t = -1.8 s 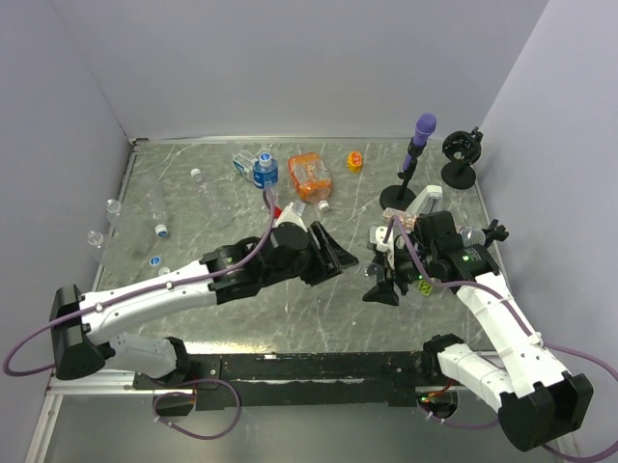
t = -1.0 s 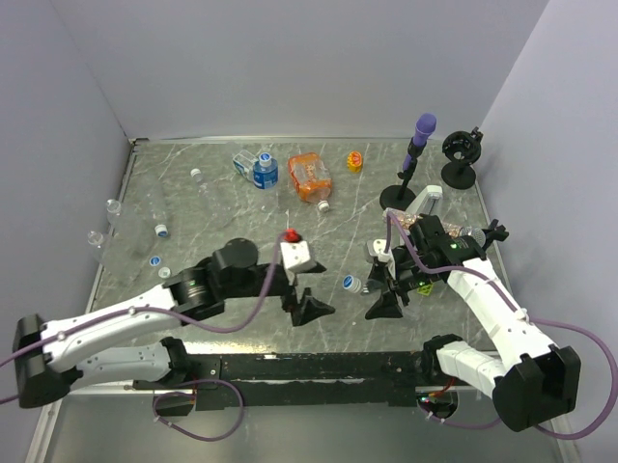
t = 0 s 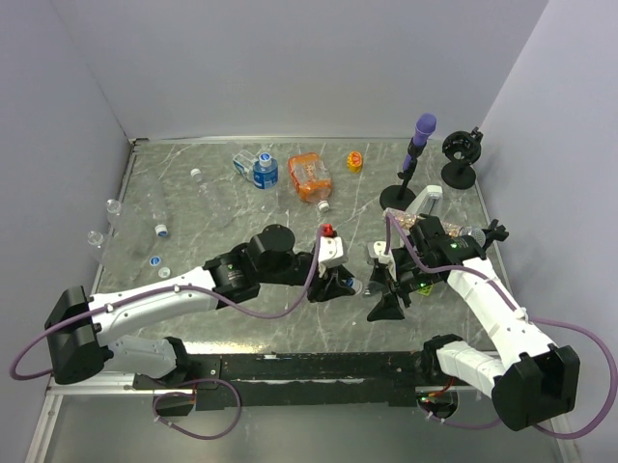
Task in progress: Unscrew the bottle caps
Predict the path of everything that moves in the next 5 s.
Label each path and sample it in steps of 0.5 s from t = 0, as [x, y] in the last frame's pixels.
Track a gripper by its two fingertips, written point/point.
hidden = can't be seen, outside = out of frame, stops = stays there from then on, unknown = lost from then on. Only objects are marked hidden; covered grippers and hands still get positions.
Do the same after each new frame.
robot's left gripper: [353, 280]/[355, 291] [349, 285]/[356, 287] [328, 276]/[351, 287] [328, 267]/[337, 305] [348, 268]/[350, 298] [353, 279]/[353, 291] [351, 279]/[354, 284] [342, 282]/[356, 283] [311, 265]/[324, 297] [347, 263]/[347, 297] [353, 278]/[351, 294]

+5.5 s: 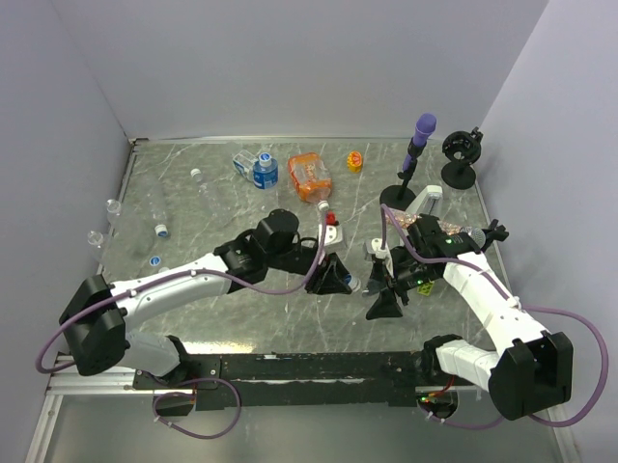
blue and white bottle cap: [351, 282] [352, 283] [352, 283] [345, 275] [318, 262] [230, 248] [191, 248] [181, 256] stops
robot's left gripper: [351, 282]/[352, 290] [351, 286]/[355, 288] [349, 284]/[354, 286] [347, 283]/[353, 282] [318, 268]/[325, 267] [220, 245]/[229, 243] [189, 256]/[197, 252] [174, 259]/[183, 255] [178, 251]/[200, 239] [211, 240]/[231, 236] [264, 255]/[270, 264]

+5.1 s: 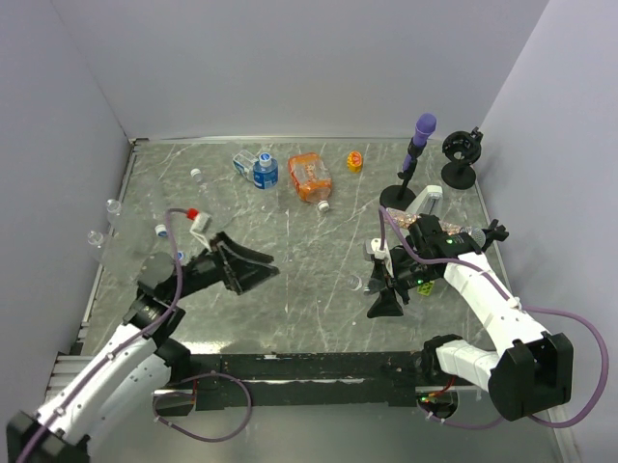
clear plastic bottle: [388, 298] [388, 298] [389, 298] [390, 297] [345, 280] [286, 258] [235, 248] [186, 241] [173, 240] [172, 238] [177, 246]
robot's left gripper: [272, 257]/[278, 267] [332, 272]/[350, 284] [350, 276]/[362, 285] [361, 283]/[364, 286] [346, 289]/[350, 292] [277, 252]/[284, 254] [188, 223]/[197, 222] [155, 220]/[164, 218] [160, 219]/[169, 217] [161, 216]/[169, 214] [162, 232]/[170, 229]
robot's right gripper: [367, 315]/[365, 294] [367, 315]/[365, 294] [368, 315]/[365, 294] [369, 315]/[367, 294] [368, 318]/[365, 287] [371, 311]/[371, 279] stops

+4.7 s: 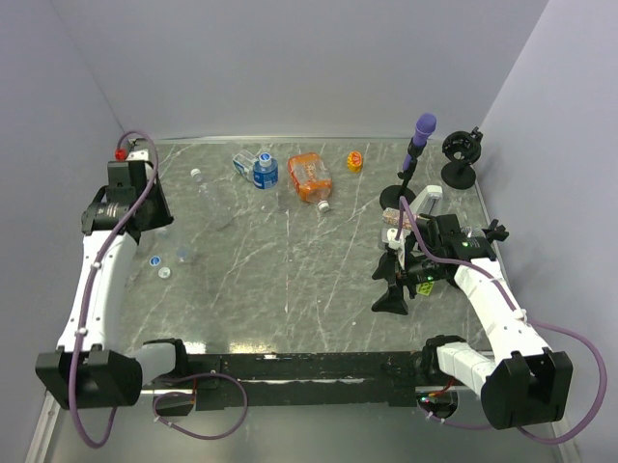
clear plastic bottle: [173, 238] [179, 250] [191, 246] [193, 216] [175, 186] [168, 179] [164, 176] [163, 176] [162, 176] stops
robot's left gripper: [158, 219]/[167, 217] [164, 242]/[172, 240] [177, 231]/[185, 228] [179, 205]/[187, 204] [163, 165]/[170, 163] [156, 156]/[164, 154] [152, 158]/[168, 153] [150, 158]/[170, 152] [150, 159]/[170, 153] [154, 175]/[175, 167] [150, 175]/[176, 164]

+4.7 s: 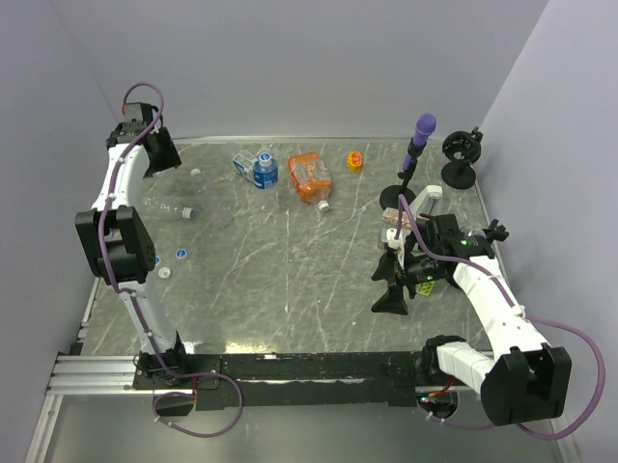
clear plastic bottle: [159, 176] [157, 174] [154, 172] [153, 171] [156, 159] [207, 153] [289, 185] [316, 189] [328, 186] [341, 186] [342, 206]
robot's left gripper: [153, 175]/[175, 167] [143, 175]/[168, 161] [150, 183]/[170, 166] [159, 183]/[170, 173] [155, 161]/[168, 151] [211, 187]/[226, 186] [291, 228]/[300, 236] [315, 229]/[327, 236] [326, 230]/[338, 238] [318, 229]/[342, 245] [291, 172]/[308, 191]
robot's right gripper: [372, 309]/[372, 279] [372, 309]/[372, 279] [372, 308]/[372, 279] [371, 308]/[372, 278] [372, 308]/[372, 278] [371, 295]/[370, 260] [335, 246]/[334, 218] [324, 211]/[333, 200] [318, 213]/[328, 207] [325, 216]/[328, 213] [333, 246]/[333, 235]

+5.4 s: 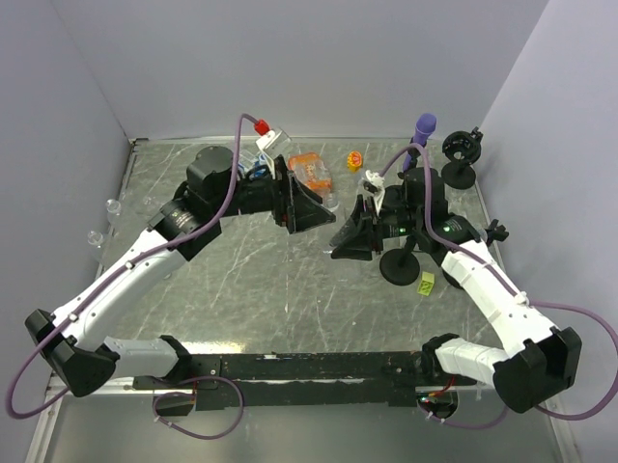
clear plastic bottle: [340, 229] [340, 231] [316, 236] [232, 204] [166, 176] hidden hidden hidden hidden hidden [154, 166]
robot's left gripper: [323, 201]/[335, 216] [333, 205]/[336, 208] [311, 208]/[314, 210] [209, 160]/[216, 160] [149, 129]/[156, 127] [152, 136]/[159, 134] [152, 138]/[159, 137] [153, 142]/[160, 140] [149, 149]/[164, 144] [143, 154]/[170, 144] [129, 138]/[161, 122]
robot's right gripper: [330, 254]/[329, 243] [329, 258]/[328, 247] [331, 262]/[329, 234] [359, 267]/[356, 235] [363, 285]/[358, 252] stops

